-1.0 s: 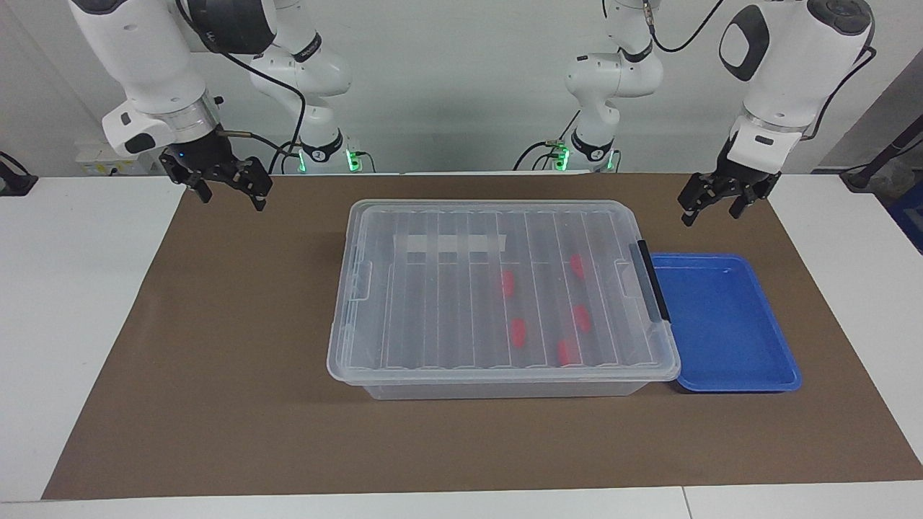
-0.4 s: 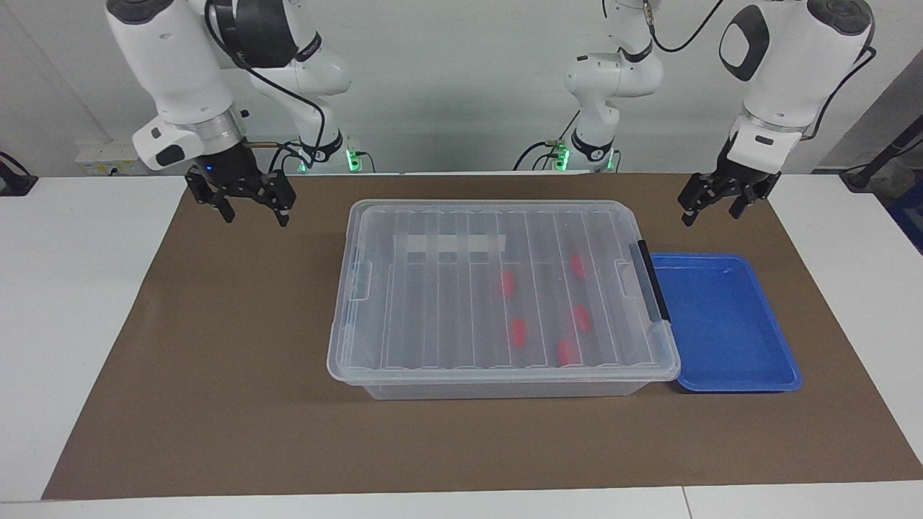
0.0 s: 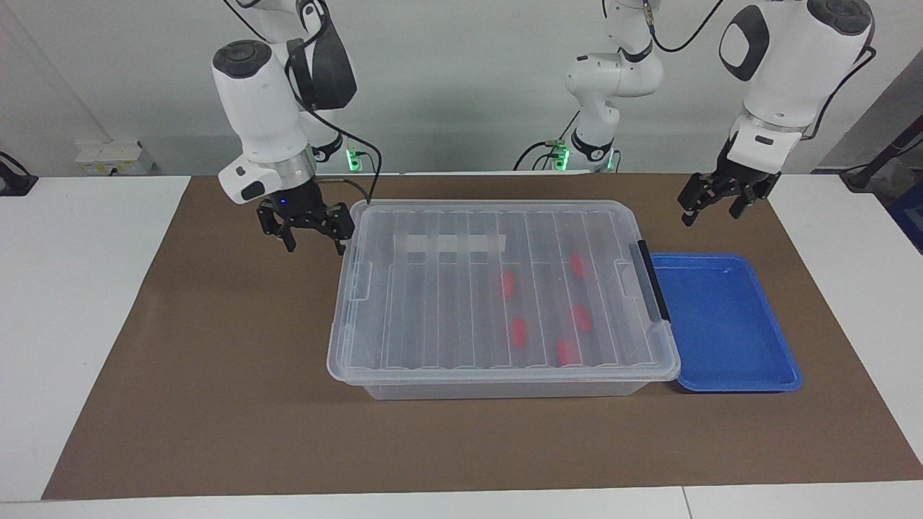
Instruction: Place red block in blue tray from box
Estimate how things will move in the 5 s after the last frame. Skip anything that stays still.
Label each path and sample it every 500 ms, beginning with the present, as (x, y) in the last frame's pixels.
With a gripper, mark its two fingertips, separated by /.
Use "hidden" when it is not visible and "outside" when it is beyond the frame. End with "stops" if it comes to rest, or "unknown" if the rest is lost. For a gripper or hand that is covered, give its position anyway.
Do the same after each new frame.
clear plastic box lid: (498, 284) (498, 284) (473, 284) (420, 283) (379, 281) stops
robot's left gripper: (691, 221)/(735, 213) (691, 221)/(735, 213) (691, 221)/(735, 213) (691, 221)/(735, 213) (691, 221)/(735, 213) (688, 221)/(733, 214) (642, 232)/(684, 223) (572, 302)/(609, 292) (567, 331)/(603, 322) (567, 329)/(600, 320) (577, 324)/(590, 320)
robot's right gripper: (292, 247)/(339, 250) (311, 259)/(354, 262) (292, 260)/(335, 263) (234, 262)/(279, 262) (193, 261)/(239, 259) (189, 255)/(236, 252) (198, 215)/(248, 219) (199, 194)/(250, 200) (199, 195)/(250, 202) (208, 200)/(246, 204) (227, 215)/(227, 215)

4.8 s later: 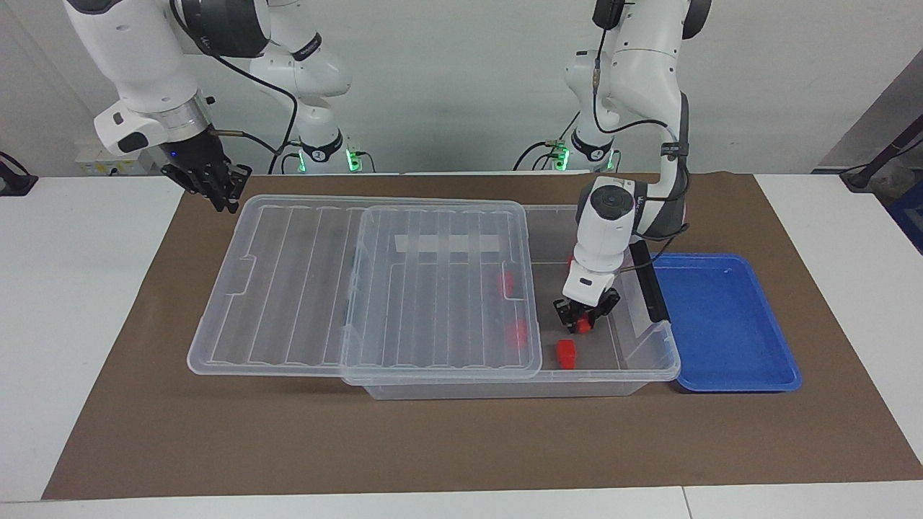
clear plastic box lid: (375, 281) (375, 281) (375, 281) (377, 281) (397, 281) (446, 283) (484, 284) (496, 284) stops
red block: (581, 321) (580, 304) (616, 230) (700, 238) (743, 267) (727, 305) (717, 316) stops
robot's left gripper: (573, 328)/(592, 324) (576, 311)/(588, 306) (607, 236)/(621, 230) (720, 232)/(736, 230) (737, 278)/(752, 277) (726, 313)/(741, 312) (712, 322)/(726, 321) (704, 319)/(739, 317) (731, 264)/(776, 264) (737, 225)/(784, 226) (738, 209)/(785, 209)
robot's right gripper: (221, 207)/(235, 209) (223, 230)/(223, 230) (194, 260)/(194, 260) (199, 287)/(200, 287) (236, 286)/(236, 286) (289, 282)/(289, 282) (332, 283)/(332, 283) (336, 282)/(336, 282) (287, 266)/(301, 265) (224, 231)/(273, 234) (216, 200)/(267, 204)

